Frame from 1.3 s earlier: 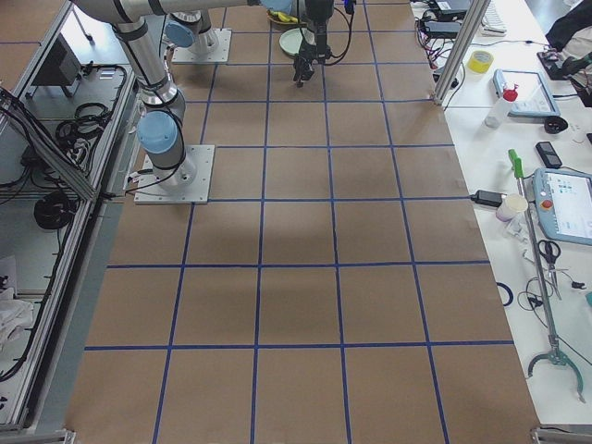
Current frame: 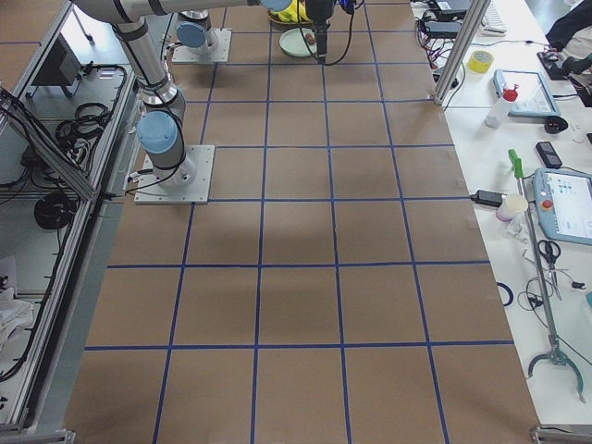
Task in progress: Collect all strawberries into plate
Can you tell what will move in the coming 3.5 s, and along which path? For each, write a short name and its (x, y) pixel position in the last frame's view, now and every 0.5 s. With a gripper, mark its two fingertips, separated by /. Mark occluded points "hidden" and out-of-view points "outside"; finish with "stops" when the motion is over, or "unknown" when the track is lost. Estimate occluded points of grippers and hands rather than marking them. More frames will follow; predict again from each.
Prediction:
robot's left gripper: (313, 33)/(315, 37) (303, 35)/(305, 40) (311, 21)/(318, 33) outside/(334, 9) outside outside outside outside

